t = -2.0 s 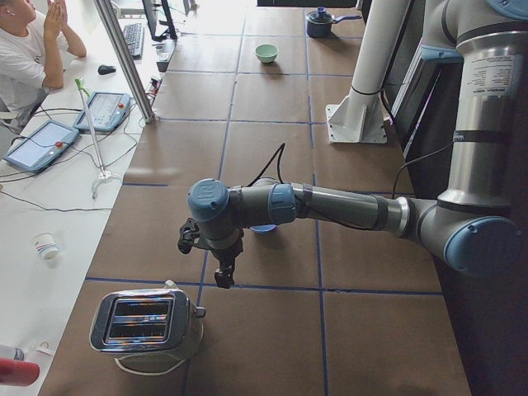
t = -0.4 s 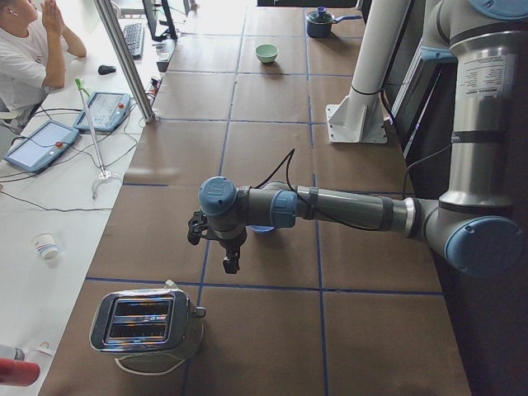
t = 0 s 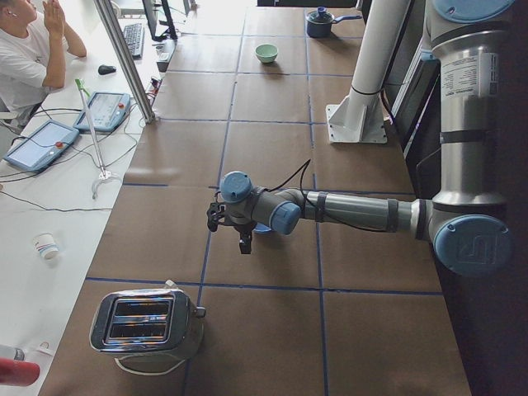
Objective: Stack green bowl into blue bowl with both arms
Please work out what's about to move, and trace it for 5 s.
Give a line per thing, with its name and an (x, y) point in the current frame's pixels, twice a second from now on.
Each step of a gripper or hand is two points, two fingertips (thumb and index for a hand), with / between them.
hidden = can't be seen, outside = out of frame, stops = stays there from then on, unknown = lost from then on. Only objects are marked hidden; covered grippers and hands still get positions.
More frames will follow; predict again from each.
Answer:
blue bowl: (263, 221) (263, 221) (263, 220) (256, 174) (258, 148) (261, 123) (261, 115) stops
hand on the left: (44, 6)/(50, 0) (42, 7)/(46, 0) (36, 10)/(39, 0) (31, 10)/(35, 1) (35, 8)/(40, 1) (39, 6)/(44, 0) (41, 6)/(47, 0) (43, 7)/(49, 0) (37, 11)/(42, 1) (28, 11)/(30, 2) (33, 10)/(35, 2)
hand on the right: (50, 7)/(54, 0) (47, 7)/(51, 0) (41, 9)/(43, 0) (38, 11)/(40, 2) (41, 9)/(45, 1) (45, 7)/(50, 0) (47, 6)/(53, 0) (49, 7)/(54, 0) (43, 10)/(47, 1) (35, 12)/(36, 3) (38, 11)/(40, 2)
robot's left gripper: (249, 250)/(251, 226) (264, 252)/(266, 229) (263, 234)/(264, 223) (252, 168)/(252, 166) (264, 126)/(264, 125) (265, 124)/(265, 123) (264, 126)/(264, 125) (262, 129)/(261, 124) (256, 127)/(254, 112) stops
robot's right gripper: (277, 11)/(273, 5) (277, 11)/(274, 6) (277, 12)/(274, 7) (277, 14)/(274, 8) (277, 14)/(274, 9) (277, 14)/(274, 9) (277, 14)/(274, 9) (277, 15)/(273, 10) (273, 26)/(271, 21) (272, 40)/(271, 34) (267, 54)/(268, 49)

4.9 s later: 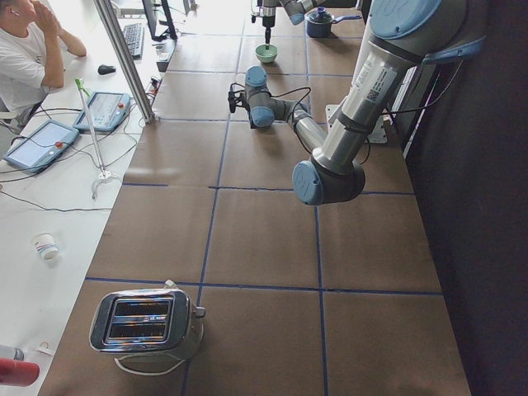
green bowl: (266, 54) (265, 54) (265, 55) (260, 74) hidden hidden hidden (262, 111) stops
hand on the left: (32, 11)/(34, 2) (36, 7)/(40, 1) (40, 4)/(46, 0) (40, 7)/(46, 1) (31, 11)/(33, 4) (22, 15)/(20, 8) (19, 17)/(16, 8) (29, 14)/(30, 4) (36, 12)/(39, 3) (42, 12)/(47, 4) (47, 12)/(51, 4)
hand on the right: (37, 12)/(39, 2) (42, 9)/(46, 1) (47, 6)/(53, 0) (46, 7)/(52, 1) (38, 11)/(40, 3) (29, 14)/(28, 6) (27, 16)/(24, 7) (35, 13)/(36, 5) (42, 11)/(44, 3) (48, 9)/(50, 2) (52, 7)/(53, 1)
robot's left gripper: (253, 128)/(251, 112) (253, 128)/(251, 112) (251, 122)/(249, 106) (247, 119)/(246, 101) (248, 121)/(246, 102) (248, 120)/(247, 102) (248, 119)/(247, 100) (243, 135)/(243, 117) (220, 184)/(226, 164) (197, 230)/(210, 207) (219, 255)/(230, 228)
robot's right gripper: (268, 52)/(268, 47) (267, 59)/(267, 57) (264, 59)/(264, 59) (261, 85)/(262, 85) (263, 101)/(263, 101) (263, 107)/(265, 106) (258, 87)/(264, 84) (255, 47)/(259, 44) (255, 28)/(255, 23) (258, 15)/(255, 9) (263, 15)/(260, 9)

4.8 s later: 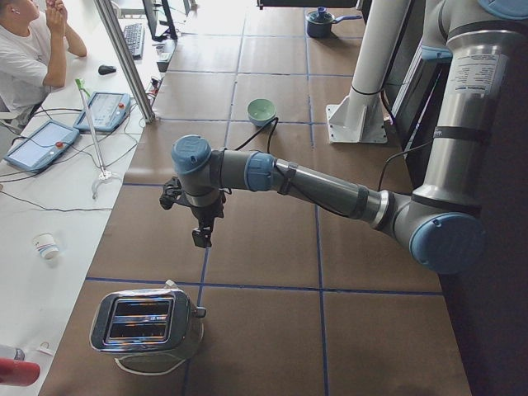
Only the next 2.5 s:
hand on the left: (46, 12)/(51, 4) (48, 12)/(52, 4) (41, 11)/(46, 1) (33, 13)/(37, 3) (26, 16)/(27, 8) (20, 19)/(19, 12)
hand on the right: (52, 7)/(54, 1) (53, 7)/(53, 1) (47, 9)/(51, 0) (40, 11)/(43, 3) (33, 15)/(34, 7) (27, 17)/(26, 10)
robot's left gripper: (209, 244)/(220, 218) (230, 265)/(240, 237) (231, 266)/(240, 238) (231, 268)/(240, 240) (227, 270)/(237, 242) (219, 264)/(230, 237)

